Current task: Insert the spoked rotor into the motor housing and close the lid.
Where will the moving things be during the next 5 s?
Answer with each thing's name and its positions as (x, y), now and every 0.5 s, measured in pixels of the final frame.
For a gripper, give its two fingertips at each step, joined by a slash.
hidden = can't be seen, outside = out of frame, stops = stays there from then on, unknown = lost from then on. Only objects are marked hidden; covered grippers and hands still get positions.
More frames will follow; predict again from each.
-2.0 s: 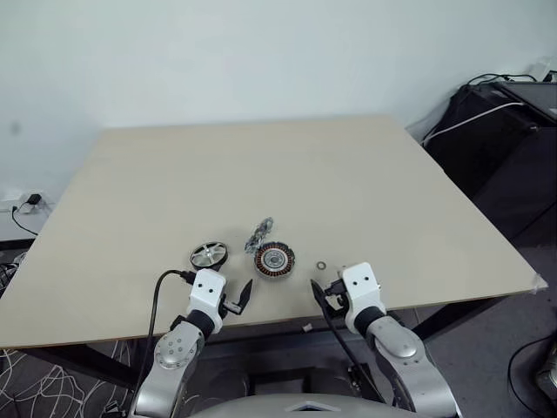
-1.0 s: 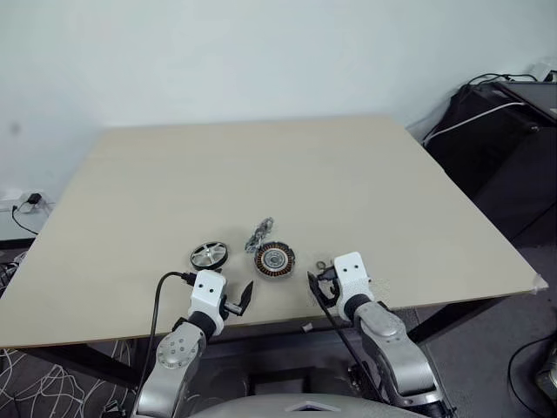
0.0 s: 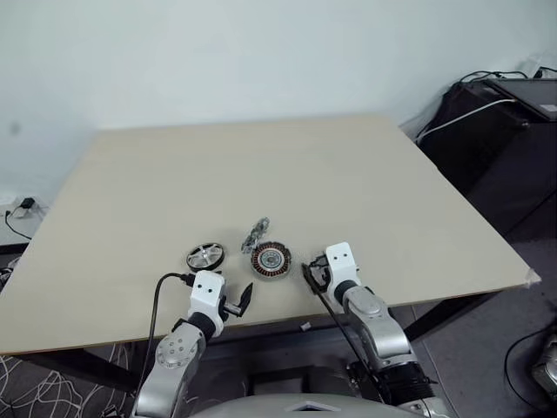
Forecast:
small metal ring: (318, 266) (316, 266) (292, 259) (272, 258) (269, 259) (269, 259) (269, 259) (269, 259) (269, 259) (269, 259) hidden
right gripper: (302, 263)/(325, 259) (309, 265)/(320, 262) (288, 260)/(296, 256) (270, 259)/(276, 255) (265, 260)/(272, 256) (265, 260)/(272, 256) (265, 261)/(273, 255) (267, 259)/(275, 249) (265, 263)/(272, 256) stops

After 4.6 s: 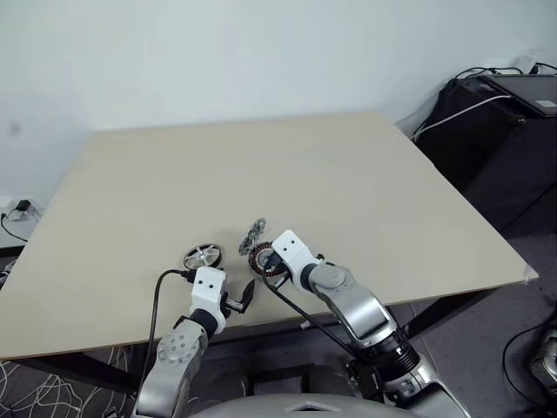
left gripper: (213, 273)/(255, 279) (214, 273)/(255, 279) (214, 273)/(256, 279) (214, 273)/(256, 279) (214, 273)/(257, 279) (214, 273)/(257, 279) (214, 272)/(256, 278) (210, 273)/(248, 275) (197, 276)/(219, 267) (203, 266)/(208, 260) (203, 256)/(206, 244)
right gripper: (265, 264)/(272, 258) (262, 263)/(269, 256) (260, 262)/(267, 253) (256, 261)/(264, 253) (260, 263)/(268, 257) (262, 261)/(270, 254) (259, 255)/(269, 246) (270, 254)/(279, 244) (283, 259)/(292, 248) stops

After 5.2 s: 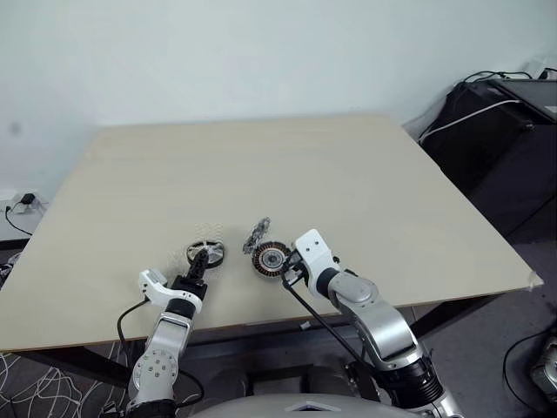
spoked rotor: (205, 254) (207, 251) (224, 206) (244, 221) (263, 236) (278, 249) (277, 252) (275, 255) (274, 259) stops
left gripper: (201, 258)/(205, 248) (200, 262)/(202, 256) (213, 223)/(216, 216) (232, 235)/(235, 228) (251, 248)/(254, 241) (265, 259)/(268, 253) (263, 260)/(266, 253) (261, 261)/(263, 254) (259, 259)/(262, 250) (255, 267)/(259, 260) (252, 276)/(256, 269)
right gripper: (283, 264)/(292, 253) (283, 264)/(292, 253) (287, 265)/(295, 256) (292, 263)/(299, 257) (297, 261)/(304, 257) (301, 259)/(307, 257) (301, 258)/(307, 256) (301, 257)/(307, 256) (300, 256)/(306, 254) (286, 259)/(292, 254) (271, 261)/(278, 254)

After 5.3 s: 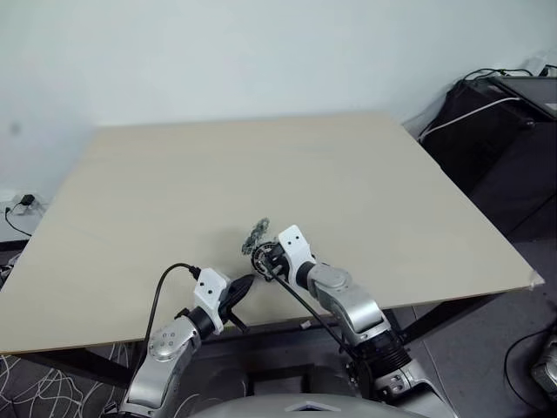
spoked rotor: (271, 259) (271, 258) (274, 258) (272, 257) (272, 257) (272, 257) (272, 257) (273, 257) (274, 256) (278, 253) (290, 247)
motor housing with copper coils: (271, 261) (271, 261) (274, 260) (272, 259) (272, 259) (272, 259) (272, 259) (273, 259) (274, 259) (278, 256) (290, 251)
gray hinged lid: (255, 236) (255, 236) (259, 235) (256, 234) (256, 234) (256, 234) (257, 234) (258, 234) (261, 233) (268, 229) (290, 219)
left gripper: (251, 281)/(254, 275) (252, 283)/(256, 278) (252, 284)/(255, 280) (251, 279)/(253, 274) (259, 270)/(262, 263) (258, 272)/(261, 266) (248, 281)/(251, 274) stops
right gripper: (263, 263)/(270, 253) (276, 259)/(282, 245) (277, 268)/(279, 248) (273, 269)/(275, 249) (271, 270)/(272, 251) (271, 271)/(273, 251) (273, 272)/(274, 248) (275, 275)/(275, 243) (276, 276)/(276, 241) (278, 273)/(280, 238) (284, 265)/(296, 232)

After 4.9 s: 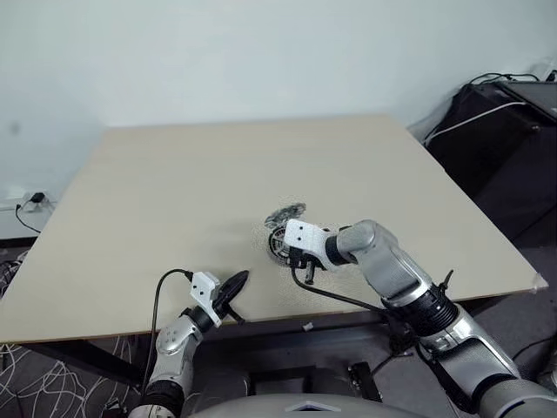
spoked rotor: (288, 243) (297, 265) (288, 265) (283, 266) (284, 266) (289, 265) (291, 264) (293, 262) (303, 267) (304, 266) (293, 273)
motor housing with copper coils: (288, 246) (296, 271) (288, 270) (283, 269) (284, 269) (289, 269) (291, 267) (293, 266) (301, 273) (302, 271) (292, 277)
gray hinged lid: (285, 215) (307, 235) (292, 235) (287, 237) (295, 239) (300, 241) (304, 242) (308, 243) (326, 249) (329, 250) (316, 258)
left gripper: (246, 276)/(249, 271) (246, 281)/(248, 276) (251, 272)/(253, 266) (251, 268)/(254, 262) (248, 268)/(250, 262) (250, 268)/(253, 262) stops
right gripper: (284, 262)/(293, 227) (284, 277)/(305, 251) (266, 274)/(289, 251) (264, 274)/(283, 251) (282, 283)/(289, 252) (288, 285)/(292, 250) (290, 283)/(293, 248) (292, 282)/(294, 246) (293, 284)/(309, 251) (290, 280)/(311, 253) (282, 289)/(299, 258)

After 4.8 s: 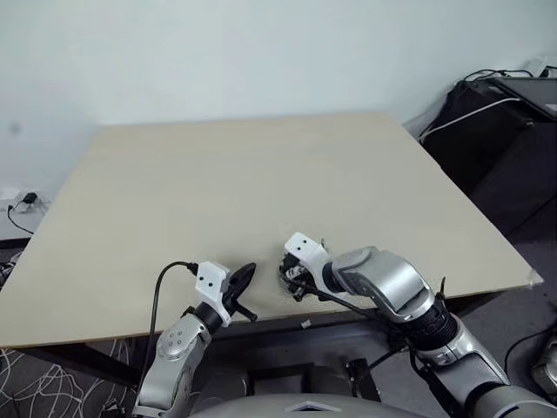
spoked rotor: (299, 272) (283, 275) (281, 277) (283, 277) (284, 278) (284, 278) (284, 278) (284, 278) hidden hidden hidden
motor housing with copper coils: (298, 275) (282, 279) stops
gray hinged lid: (324, 257) (305, 259) (305, 255) (305, 260) (304, 263) (304, 263) (296, 265) (287, 269) (284, 274) stops
right gripper: (288, 287)/(305, 256) (272, 291)/(290, 260) (259, 296)/(278, 260) (272, 251)/(289, 221) (295, 224)/(311, 199) (334, 279)/(347, 257) (305, 268)/(314, 259) (283, 270)/(289, 266) (278, 273)/(285, 269) (280, 259)/(287, 254) (277, 259)/(289, 246)

